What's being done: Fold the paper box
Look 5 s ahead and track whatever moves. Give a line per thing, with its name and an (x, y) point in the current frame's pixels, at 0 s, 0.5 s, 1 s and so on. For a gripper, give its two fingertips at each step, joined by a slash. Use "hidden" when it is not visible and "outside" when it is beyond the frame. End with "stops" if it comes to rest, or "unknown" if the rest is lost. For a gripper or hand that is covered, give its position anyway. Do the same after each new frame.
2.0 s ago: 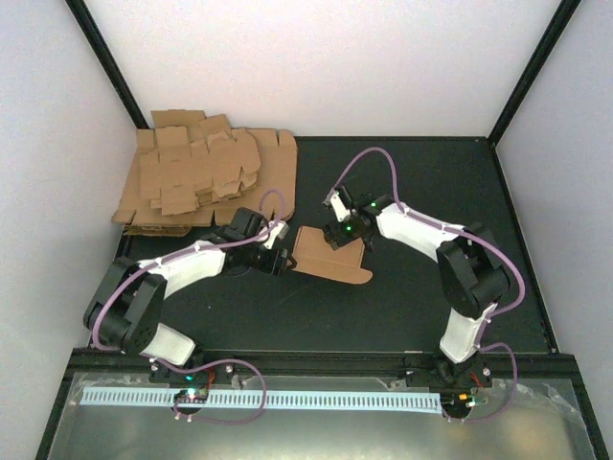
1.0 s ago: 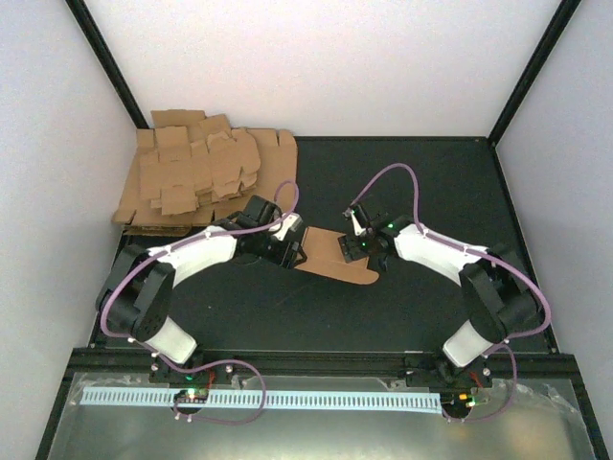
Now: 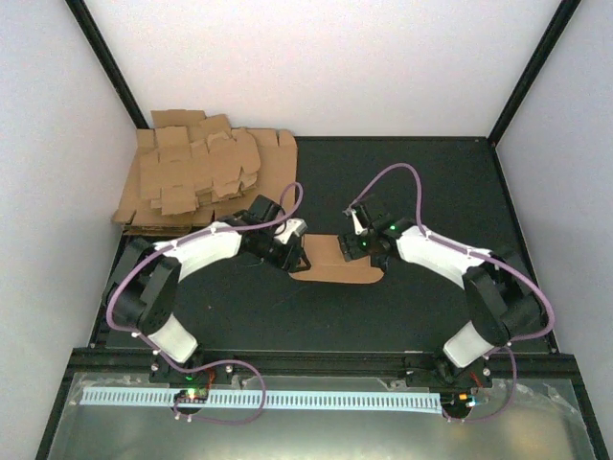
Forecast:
brown cardboard box: (336, 260) (336, 260) (336, 266) (337, 283) (335, 295) (334, 297) (334, 297) (344, 286) (345, 286) (350, 282) (351, 280)
robot's left gripper: (295, 263)/(309, 268) (287, 261)/(303, 266) (292, 279)/(306, 283) (299, 279)/(312, 282) (300, 282)/(313, 284) (292, 292)/(306, 294) (289, 297)/(303, 299) (291, 301)/(303, 303) (312, 305)/(323, 306) (326, 293)/(335, 294) (321, 291)/(332, 293)
robot's right gripper: (342, 247)/(367, 238) (339, 232)/(362, 223) (333, 230)/(351, 222) (340, 259)/(355, 256) (346, 274)/(359, 274) (350, 273)/(360, 273) (350, 273)/(359, 273) (360, 269)/(368, 270) (360, 271)/(369, 272) (363, 261)/(375, 261) (365, 267)/(378, 268)

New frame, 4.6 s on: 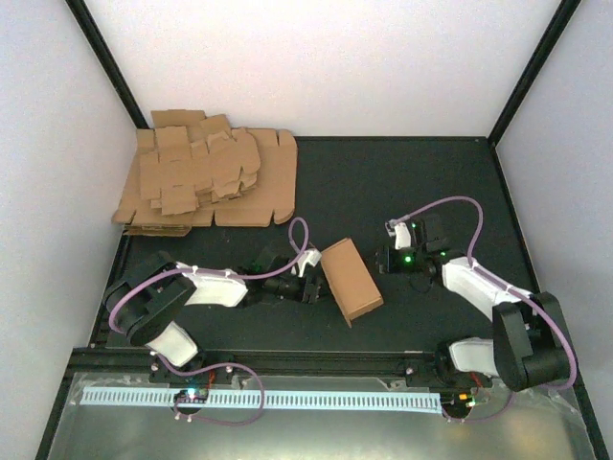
brown cardboard box: (351, 280) (351, 280) (350, 280) (349, 280) (349, 280) (349, 276) (357, 270) (360, 267) (357, 266) stops
robot's left gripper: (325, 293)/(335, 295) (319, 286)/(329, 288) (311, 292)/(321, 294) (310, 296)/(320, 298) (311, 296)/(321, 297) (315, 296)/(325, 297) (321, 291)/(331, 292) (349, 269)/(358, 270) (332, 287)/(341, 288) (319, 290)/(329, 292) (298, 262)/(313, 264)
robot's right gripper: (363, 260)/(375, 260) (366, 266)/(379, 267) (365, 274)/(377, 275) (367, 271)/(379, 273) (372, 270)/(381, 271) (372, 268)/(380, 269) (381, 270)/(388, 271) (377, 274)/(385, 275) (353, 258)/(362, 258) (339, 242)/(348, 241) (357, 224)/(373, 221)

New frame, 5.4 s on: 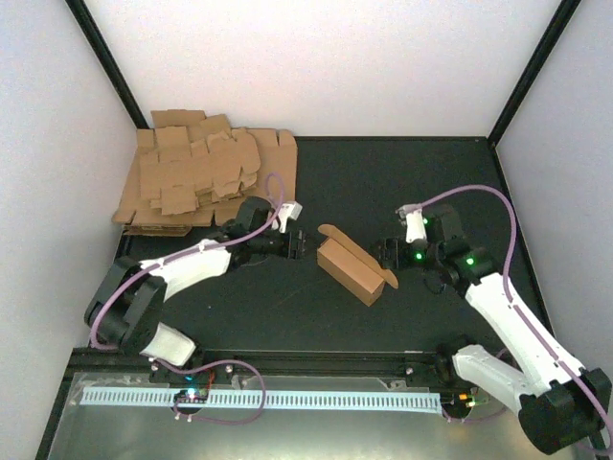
brown cardboard box: (353, 265) (353, 265) (353, 265) (352, 264) (347, 261) (341, 258) (342, 257) (344, 257) stops
robot's left gripper: (305, 242)/(319, 244) (312, 247)/(323, 249) (314, 248)/(325, 249) (316, 248)/(325, 249) (312, 260)/(321, 260) (306, 263)/(317, 264) (285, 251)/(301, 255) (293, 230)/(309, 239) (302, 239)/(311, 245) (308, 247)/(309, 248) (309, 245)/(310, 245)
robot's right gripper: (370, 249)/(398, 244) (374, 276)/(404, 279) (376, 279)/(403, 287) (377, 279)/(398, 286) (364, 276)/(387, 280) (355, 254)/(380, 255) (355, 254)/(384, 249) (358, 253)/(388, 247) (358, 253)/(388, 248) (356, 254)/(385, 250) (357, 259)/(385, 256)

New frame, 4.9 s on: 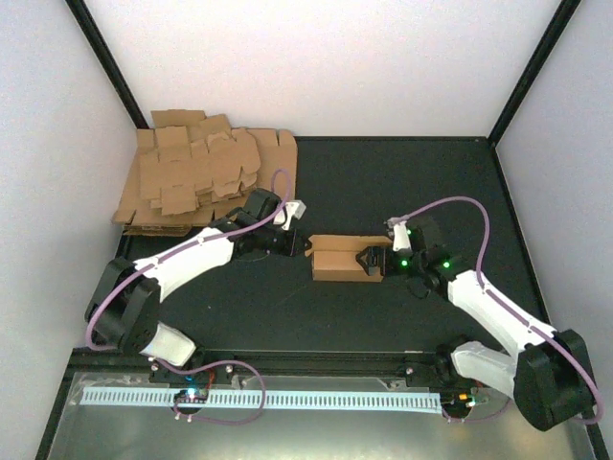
brown cardboard box: (348, 258) (342, 239) (341, 235) (341, 236) (340, 237) (339, 237) (329, 246) (324, 250) stops
robot's left gripper: (309, 246)/(310, 246) (301, 226)/(303, 226) (294, 227)/(304, 230) (293, 239)/(306, 244) (286, 242)/(300, 246) (297, 245)/(310, 247) (297, 237)/(310, 240) (274, 235)/(292, 241) (276, 239)/(292, 245) (279, 244)/(288, 248) (282, 241)/(286, 242)
robot's right gripper: (356, 258)/(385, 256) (356, 264)/(384, 261) (356, 257)/(384, 253) (358, 244)/(387, 241) (370, 215)/(394, 220) (361, 208)/(373, 213) (355, 232)/(366, 236) (356, 242)/(375, 241) (363, 210)/(394, 200) (354, 213)/(381, 202) (342, 226)/(365, 211)

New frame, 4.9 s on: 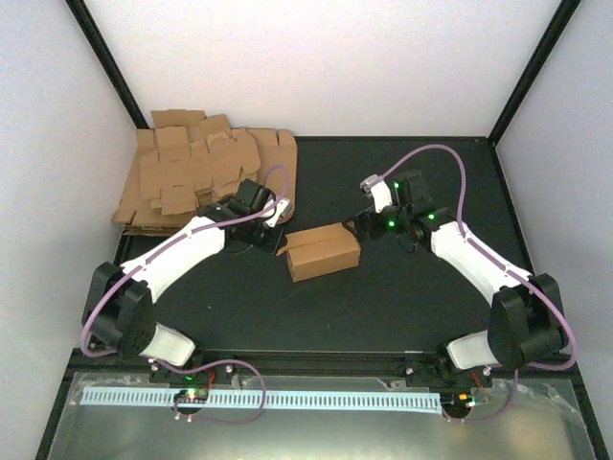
robot's left gripper: (281, 242)/(286, 243) (286, 230)/(290, 231) (285, 225)/(290, 226) (286, 220)/(291, 222) (286, 220)/(293, 222) (281, 224)/(292, 227) (282, 231)/(285, 231) (289, 234)/(290, 234) (289, 236)/(290, 236) (292, 239)/(292, 239) (294, 239)/(295, 239)
robot's right gripper: (343, 225)/(366, 210) (338, 237)/(358, 223) (346, 226)/(373, 211) (349, 229)/(370, 218) (353, 239)/(363, 235) (356, 236)/(368, 232) (357, 237)/(364, 235) (358, 232)/(363, 231) (359, 236)/(364, 236) stops

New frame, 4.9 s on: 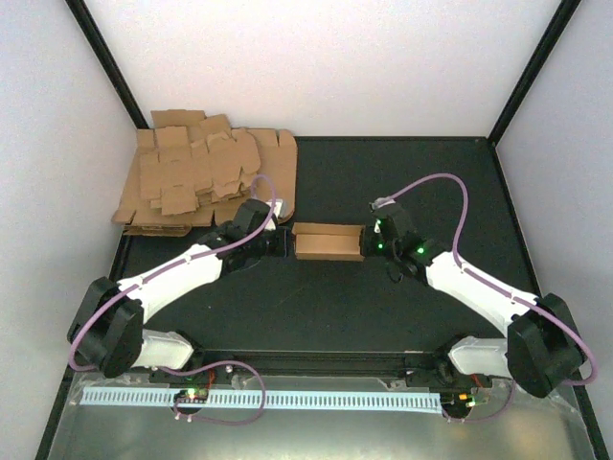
brown cardboard box: (329, 241) (332, 247) (333, 248) (335, 250) (335, 250) (335, 249) (335, 249) (335, 251) (335, 253) stops
robot's left gripper: (293, 238)/(294, 238) (296, 241)/(297, 241) (297, 241)/(298, 241) (299, 243)/(300, 243) (301, 241)/(302, 241) (301, 242)/(302, 242) (300, 243)/(301, 243) (301, 245)/(302, 245) (300, 250)/(301, 250) stops
robot's right gripper: (362, 233)/(366, 233) (366, 238)/(369, 238) (367, 239)/(370, 239) (368, 239)/(371, 239) (368, 240)/(371, 240) (369, 240)/(371, 240) (368, 240)/(371, 240) (369, 242)/(371, 242) (368, 246)/(371, 246) (359, 251)/(383, 248) (356, 236)/(392, 234)

